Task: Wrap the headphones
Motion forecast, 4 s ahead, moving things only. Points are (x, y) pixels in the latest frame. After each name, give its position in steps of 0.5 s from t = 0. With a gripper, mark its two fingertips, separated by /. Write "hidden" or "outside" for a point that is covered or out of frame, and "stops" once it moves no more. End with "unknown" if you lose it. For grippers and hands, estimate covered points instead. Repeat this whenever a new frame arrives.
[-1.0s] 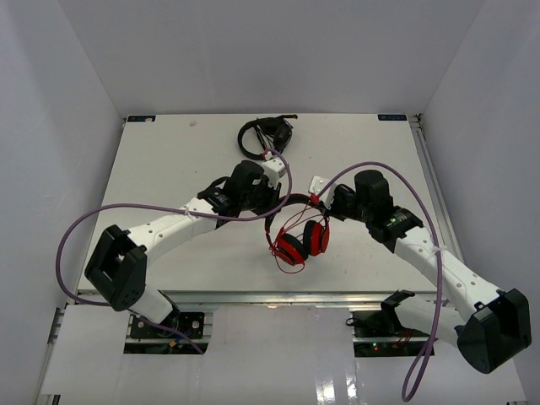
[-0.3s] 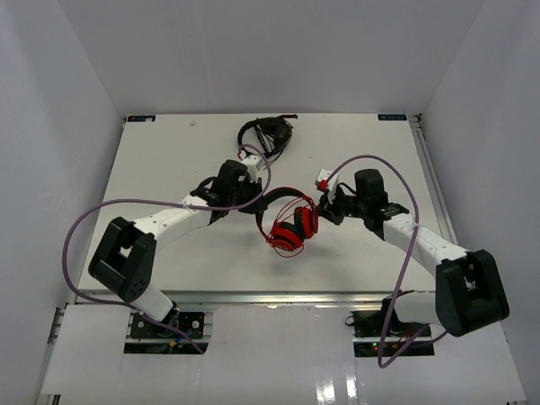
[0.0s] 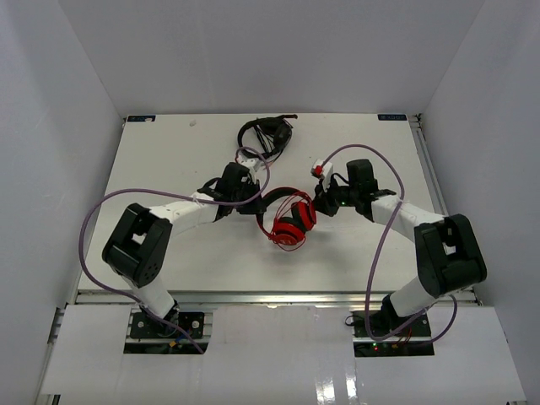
red headphones with cable: (288, 219) (289, 218) (291, 217) (292, 216) (287, 211) (284, 206) stops
robot's left gripper: (264, 209)/(266, 209) (257, 206)/(259, 206) (266, 208)/(268, 209) (268, 207)/(270, 207) (261, 204)/(263, 204) (257, 202)/(259, 202) (252, 202)/(256, 202) (241, 197)/(261, 194) (223, 204)/(246, 209)
robot's right gripper: (308, 206)/(309, 206) (306, 200)/(307, 200) (303, 180)/(304, 180) (294, 185)/(295, 184) (297, 186)/(302, 181) (306, 188)/(316, 179) (322, 189)/(336, 179) (332, 202)/(351, 185) (346, 213)/(368, 200)

